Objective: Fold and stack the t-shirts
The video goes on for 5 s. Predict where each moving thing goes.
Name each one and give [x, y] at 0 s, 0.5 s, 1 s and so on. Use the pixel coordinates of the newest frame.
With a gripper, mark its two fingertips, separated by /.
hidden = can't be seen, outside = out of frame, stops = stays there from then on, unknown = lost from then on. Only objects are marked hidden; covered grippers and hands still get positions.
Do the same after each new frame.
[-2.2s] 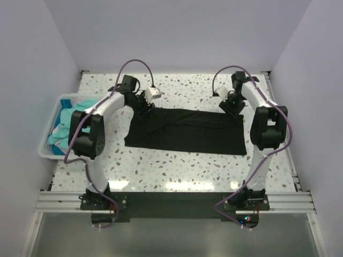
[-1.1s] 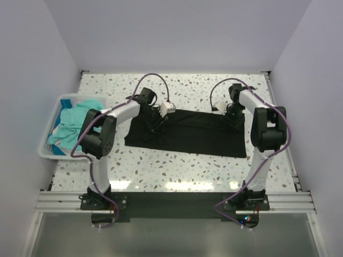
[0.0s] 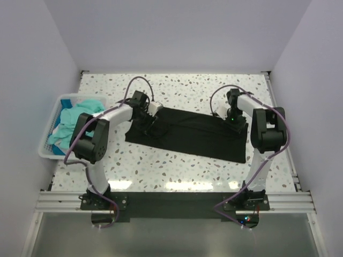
black t-shirt: [188, 134] [189, 122] [189, 122] [182, 129] [177, 132] [177, 127] [177, 122] stops
robot's left gripper: [145, 130]/[150, 134] [151, 89]/[159, 95] [158, 91]/[166, 97] [155, 114]/[161, 118] [157, 117]/[162, 121] [157, 117]/[162, 120] [156, 107]/[161, 110] [147, 103]/[157, 113] [149, 122]/[152, 139] [158, 157]/[156, 167] [160, 159]/[158, 166]
robot's right gripper: [238, 136]/[240, 132] [213, 152]/[214, 147] [215, 149]/[216, 146] [202, 166]/[202, 164] [180, 149]/[181, 145] [189, 129]/[191, 126] [187, 119]/[191, 115] [186, 107]/[196, 94] [195, 136]/[196, 115] [198, 172]/[194, 160] [197, 170]/[194, 163]

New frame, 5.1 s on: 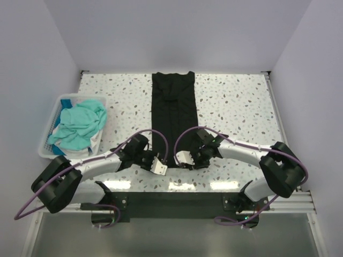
black t-shirt: [175, 121] [175, 121] [175, 121] [175, 125] [174, 114] [174, 108] [173, 106] stops
robot's left gripper: [161, 159]/[158, 166] [159, 161]/[156, 169] [159, 165]/[158, 167] [155, 169]/[155, 169] [157, 135]/[157, 135] [159, 107]/[159, 107] [157, 103]/[157, 103] [145, 93]/[147, 102] [155, 126]/[154, 135] [155, 130]/[154, 134] [154, 126]/[154, 126]
robot's right gripper: [196, 169]/[194, 164] [195, 167]/[194, 163] [194, 165]/[194, 164] [197, 168]/[197, 168] [193, 137]/[193, 137] [191, 115]/[191, 115] [188, 111]/[188, 111] [194, 112]/[194, 102] [192, 137]/[192, 132] [191, 137]/[190, 135] [194, 132]/[194, 132]

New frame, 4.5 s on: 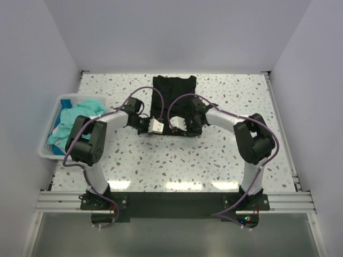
black t-shirt: [173, 106] [173, 106] [174, 123] [175, 130] [174, 126] [174, 125] [173, 150] [173, 155] stops
robot's left gripper: [154, 130]/[154, 133] [154, 124]/[154, 124] [151, 145]/[151, 145] [151, 127]/[151, 127] [156, 103]/[156, 103] [158, 115]/[158, 115] [153, 141]/[153, 142] [163, 125]/[162, 133] [172, 137]/[170, 145] [172, 142]/[172, 142] [174, 136]/[174, 136]
robot's right gripper: [191, 136]/[190, 135] [195, 131]/[195, 131] [201, 144]/[201, 144] [198, 135]/[198, 135] [196, 116]/[196, 116] [196, 118]/[196, 118] [196, 141]/[196, 139] [186, 118]/[187, 116] [175, 133]/[175, 133] [173, 136]/[173, 136] [173, 136]/[173, 136]

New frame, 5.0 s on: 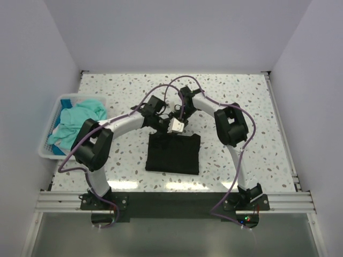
black t-shirt: [173, 154] [173, 149] [173, 149] [173, 149] [173, 149] [173, 148] [170, 143] [172, 138] stops
robot's left gripper: [174, 136]/[174, 136] [176, 130]/[176, 130] [169, 121]/[168, 130] [154, 118]/[156, 127] [154, 125]/[156, 132] [152, 129]/[152, 129] [146, 125]/[146, 125] [143, 115]/[148, 122] [161, 139]/[166, 146] [167, 156]/[173, 155] [163, 153]/[166, 153]
robot's right gripper: [173, 136]/[173, 136] [173, 136]/[173, 136] [174, 133]/[176, 130] [190, 125]/[194, 118] [193, 136]/[195, 132] [196, 134]/[196, 134] [194, 126]/[194, 126] [188, 124]/[195, 117] [175, 130]/[185, 127] [172, 154]/[181, 156] [178, 151]/[184, 156]

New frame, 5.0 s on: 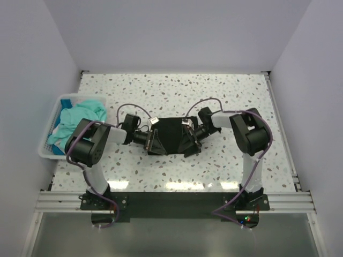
black t-shirt: [173, 136] [174, 135] [177, 133] [182, 130] [187, 129] [216, 123] [245, 118] [246, 116] [246, 115] [246, 111] [245, 99]
robot's left gripper: [163, 153]/[166, 153] [167, 119]/[171, 122] [159, 117]/[164, 115] [146, 90]/[157, 94] [134, 91]/[147, 96] [129, 92]/[142, 96] [132, 93]/[143, 97] [131, 92]/[143, 96] [130, 91]/[141, 96] stops
robot's right gripper: [178, 151]/[184, 156] [173, 122]/[180, 124] [176, 122]/[183, 127] [179, 119]/[192, 114] [172, 141]/[185, 132] [212, 132]/[225, 124] [238, 128]/[248, 119] [240, 114]/[256, 107] [237, 143]/[255, 140] [233, 129]/[249, 128] [232, 115]/[248, 114]

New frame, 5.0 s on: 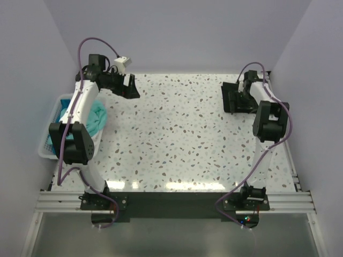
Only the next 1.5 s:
robot's left gripper: [128, 91]/[140, 96] [128, 93]/[139, 98] [126, 93]/[138, 98] [119, 118]/[133, 123]
robot's right gripper: [232, 114]/[248, 113] [232, 106]/[248, 105] [233, 95]/[250, 92] [213, 136]/[228, 130]

